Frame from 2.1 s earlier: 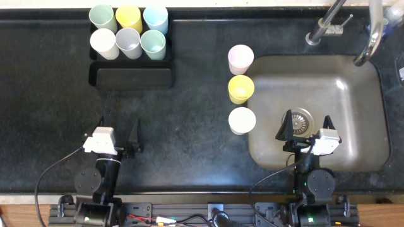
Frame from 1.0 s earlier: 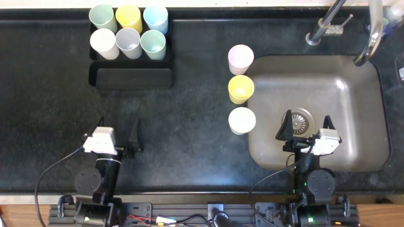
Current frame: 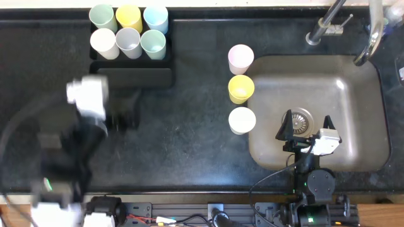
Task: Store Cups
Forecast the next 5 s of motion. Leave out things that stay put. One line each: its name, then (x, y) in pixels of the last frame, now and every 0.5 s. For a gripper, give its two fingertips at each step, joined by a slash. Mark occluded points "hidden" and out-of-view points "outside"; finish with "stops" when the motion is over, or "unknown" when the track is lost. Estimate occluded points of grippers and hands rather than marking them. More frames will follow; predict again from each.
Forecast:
pink cup: (241, 59) (241, 59) (241, 59) (241, 59) (241, 59) (236, 57) (181, 53) (93, 47) (100, 71) stops
robot's left gripper: (102, 90)/(137, 96) (194, 16)/(228, 13) (207, 53)/(237, 43) (207, 63)/(236, 53) (207, 64)/(236, 55) (217, 63)/(226, 61) (196, 48)/(196, 48) (81, 60)/(82, 60) (89, 83)/(90, 82) (87, 82)/(87, 82) (88, 79)/(88, 79)

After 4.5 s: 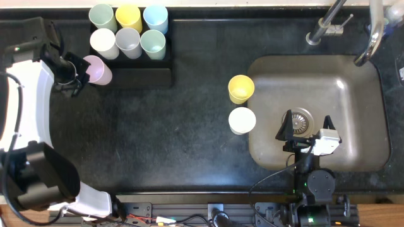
yellow cup: (241, 89) (241, 89) (241, 89) (241, 89) (241, 89) (241, 89) (241, 89) (241, 89) (232, 86) (157, 64) (133, 64)
robot's left gripper: (87, 82)/(87, 82) (88, 79)/(88, 79) (91, 83)/(91, 83) (91, 87)/(97, 76) (82, 86)/(98, 59) (185, 68)/(215, 57) (210, 86)/(238, 77) (213, 94)/(235, 86) (222, 91)/(223, 91) (147, 71)/(147, 70) (121, 76)/(122, 75)

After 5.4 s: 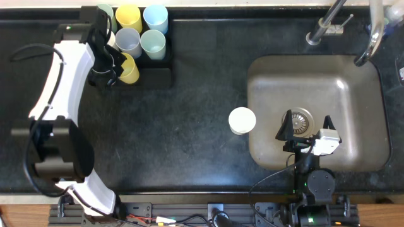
robot's left gripper: (116, 79)/(117, 78) (119, 78)/(120, 77) (111, 90)/(129, 67) (87, 94)/(108, 64) (65, 126)/(104, 119) (85, 113)/(119, 111) (91, 119)/(124, 117) stops
robot's right gripper: (292, 112)/(328, 117) (292, 112)/(328, 117) (292, 112)/(328, 117) (292, 112)/(328, 117) (292, 112)/(328, 117) (292, 112)/(328, 117) (292, 112)/(328, 117) (292, 112)/(328, 117) (292, 112)/(328, 117) (296, 110)/(339, 112) (258, 112)/(289, 95)

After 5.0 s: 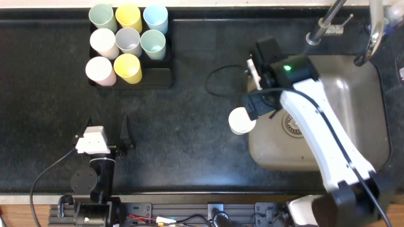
white cup: (242, 120) (242, 120) (242, 120) (210, 97) (178, 73) (153, 56) (155, 65) (157, 71) stops
robot's right gripper: (258, 112)/(289, 95) (245, 120)/(270, 102) (252, 116)/(266, 106) (252, 111)/(252, 111) (188, 29)/(188, 29) (169, 51)/(169, 51) (170, 58)/(170, 58) (171, 63)/(171, 63) (170, 65)/(170, 65) (168, 71)/(176, 63) (163, 75)/(183, 52)

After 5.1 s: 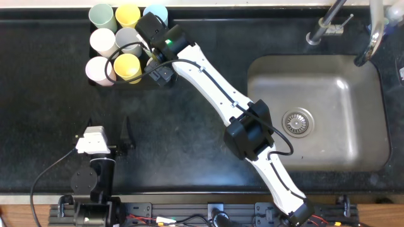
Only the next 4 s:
robot's right gripper: (164, 75)/(184, 52) (160, 46)/(186, 24) (257, 2)/outside (290, 66)/(333, 64) (286, 97)/(324, 98) (285, 110)/(320, 111) (287, 113)/(323, 116) stops

